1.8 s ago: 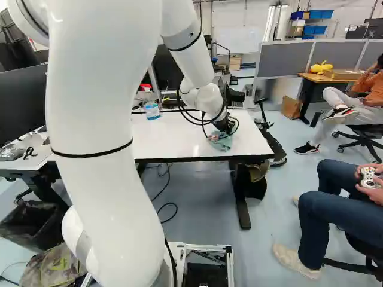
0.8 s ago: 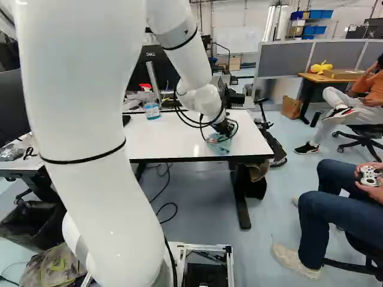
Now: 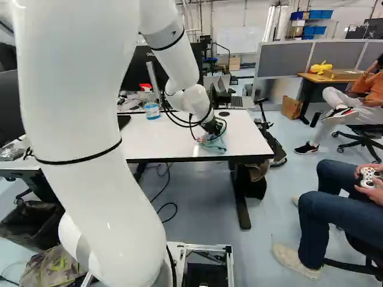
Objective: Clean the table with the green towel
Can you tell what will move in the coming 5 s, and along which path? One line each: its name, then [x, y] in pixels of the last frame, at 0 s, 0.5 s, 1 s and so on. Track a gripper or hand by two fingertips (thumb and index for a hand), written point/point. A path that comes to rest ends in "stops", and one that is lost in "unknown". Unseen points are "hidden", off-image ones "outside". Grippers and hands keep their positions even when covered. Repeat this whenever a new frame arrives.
green towel: [212, 142] [214, 139] [221, 138] [224, 138] [220, 141] [215, 142] [210, 142] [205, 141] [200, 141] [192, 136] [184, 132]
white game controller: [370, 178] [370, 178] [371, 178] [372, 179] [372, 185] [374, 195] [374, 192] [373, 185] [372, 178] [372, 182] [372, 185]
hand on the left: [373, 179]/[355, 187] [375, 178]/[356, 188] [378, 178]/[357, 189] [379, 181]/[357, 190] [378, 190]/[358, 196] [378, 204]/[361, 208] [377, 199]/[361, 204] [377, 189]/[360, 195] [377, 179]/[359, 187] [377, 183]/[359, 190] [377, 187]/[359, 194]
hand on the right: [374, 170]/[356, 176] [375, 171]/[357, 178] [375, 171]/[357, 178] [376, 171]/[357, 179] [376, 176]/[357, 184] [378, 185]/[358, 193] [377, 183]/[359, 190] [376, 178]/[360, 185] [375, 172]/[361, 179] [375, 175]/[359, 182] [375, 178]/[357, 184]
robot's right gripper: [217, 137]/[219, 137] [221, 133]/[224, 133] [230, 131]/[232, 132] [235, 134]/[237, 135] [229, 137]/[231, 138] [219, 137]/[222, 138] [214, 134]/[217, 135] [212, 132]/[215, 132] [204, 134]/[207, 134] [195, 131]/[198, 131] [187, 124]/[189, 124]

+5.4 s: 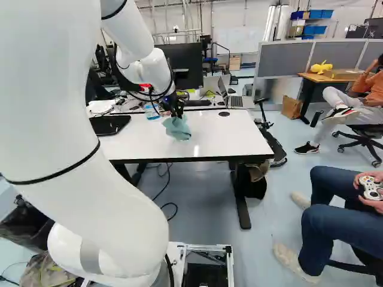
green towel: [177, 128] [169, 127] [160, 127] [152, 127] [154, 135] [154, 136] [154, 136] [154, 136] [154, 136] [154, 136] hidden
white game controller: [372, 188] [372, 187] [372, 187] [372, 186] [373, 185] [373, 185] [373, 180] [374, 173] [374, 169] stops
hand on the left: [378, 191]/[359, 197] [378, 189]/[358, 195] [379, 189]/[358, 195] [380, 189]/[358, 194] [381, 188]/[360, 194] [380, 189]/[359, 194] [374, 185]/[358, 189] [369, 176]/[357, 181] [367, 171]/[357, 176] stops
hand on the right: [375, 180]/[355, 187] [374, 179]/[356, 186] [374, 178]/[356, 186] [371, 176]/[355, 185] [369, 175]/[355, 184] [368, 175]/[356, 183] [371, 171]/[357, 178] [373, 166]/[360, 171] [373, 162]/[362, 168] stops
robot's right gripper: [180, 121]/[183, 121] [172, 120]/[174, 120] [163, 120]/[166, 120] [154, 120]/[157, 120] [149, 121]/[159, 119] [141, 120]/[165, 117] [143, 120]/[166, 117] [146, 122]/[170, 119] [150, 124]/[174, 122] [156, 128]/[180, 126] [160, 131]/[185, 130]

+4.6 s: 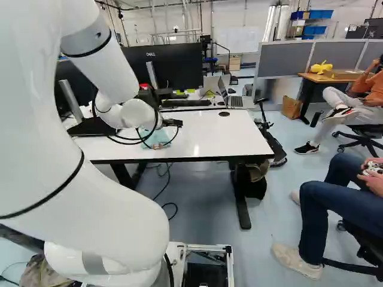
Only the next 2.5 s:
robot's right gripper: [157, 128]/[181, 127] [161, 132]/[186, 131] [162, 135]/[188, 135] [163, 137]/[190, 137] [164, 137]/[190, 138] unknown

